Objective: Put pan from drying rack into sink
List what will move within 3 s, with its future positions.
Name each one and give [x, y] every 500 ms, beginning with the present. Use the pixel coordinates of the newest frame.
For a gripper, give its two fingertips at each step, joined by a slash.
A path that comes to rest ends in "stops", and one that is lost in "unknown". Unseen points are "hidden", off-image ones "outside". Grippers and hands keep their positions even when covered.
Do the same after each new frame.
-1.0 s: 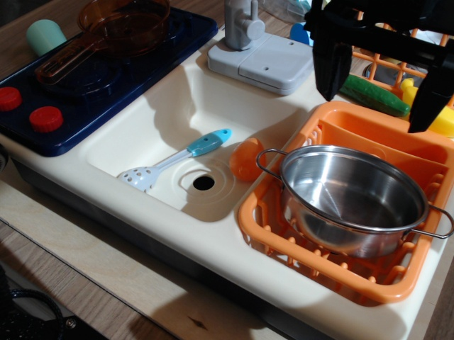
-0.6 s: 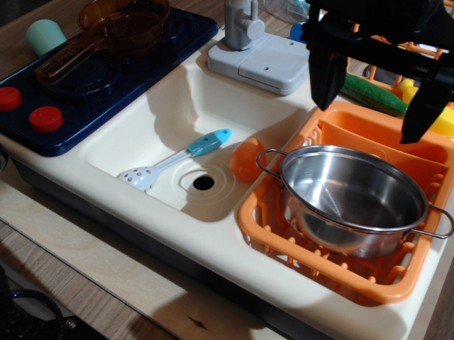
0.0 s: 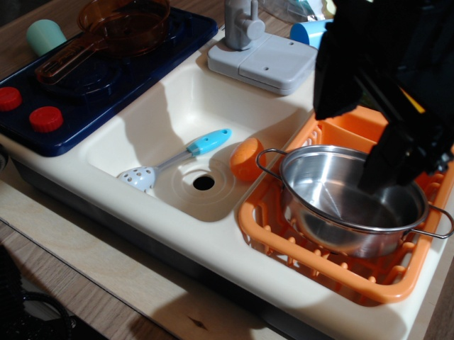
silver two-handled metal pan: [355, 199] [355, 199] [355, 199] [355, 199] [353, 193] [348, 179] [343, 165]
black robot gripper: [321, 119]/[365, 191] [316, 128]/[328, 197] [332, 142]/[324, 215] [327, 175]/[307, 242] [321, 195]/[301, 249] [318, 202]/[306, 236] [315, 209]/[311, 222]

